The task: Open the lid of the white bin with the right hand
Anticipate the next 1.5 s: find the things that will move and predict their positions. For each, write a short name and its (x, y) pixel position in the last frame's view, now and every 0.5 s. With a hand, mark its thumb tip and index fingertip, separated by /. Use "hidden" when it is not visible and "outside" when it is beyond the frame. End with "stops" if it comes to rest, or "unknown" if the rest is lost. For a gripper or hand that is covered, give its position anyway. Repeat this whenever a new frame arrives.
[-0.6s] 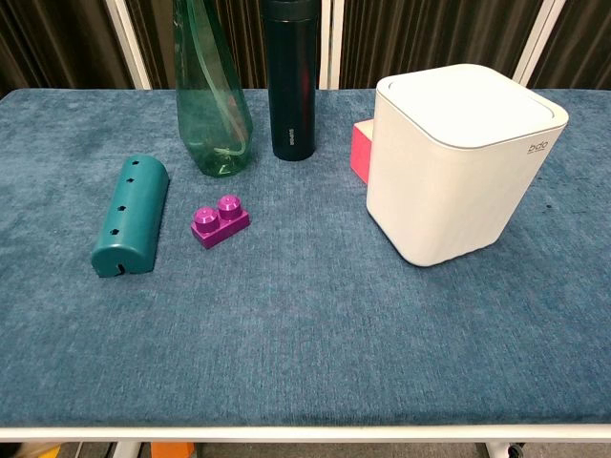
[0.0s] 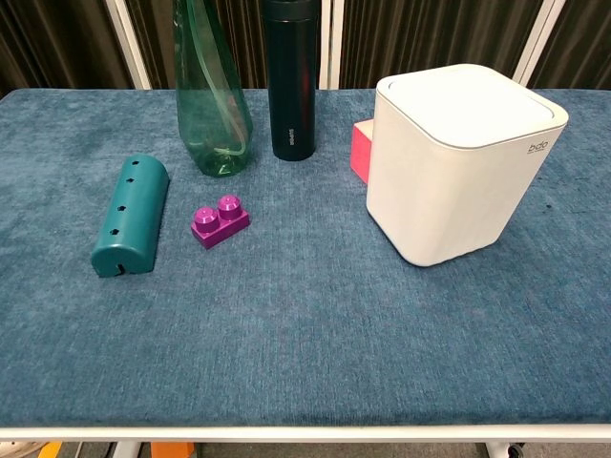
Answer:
white bin lid: (470, 103) (470, 103) (461, 105) (480, 54)
right robot hand: outside (602, 140)/(529, 78) (545, 161)/(495, 127) (589, 111)/(537, 26)

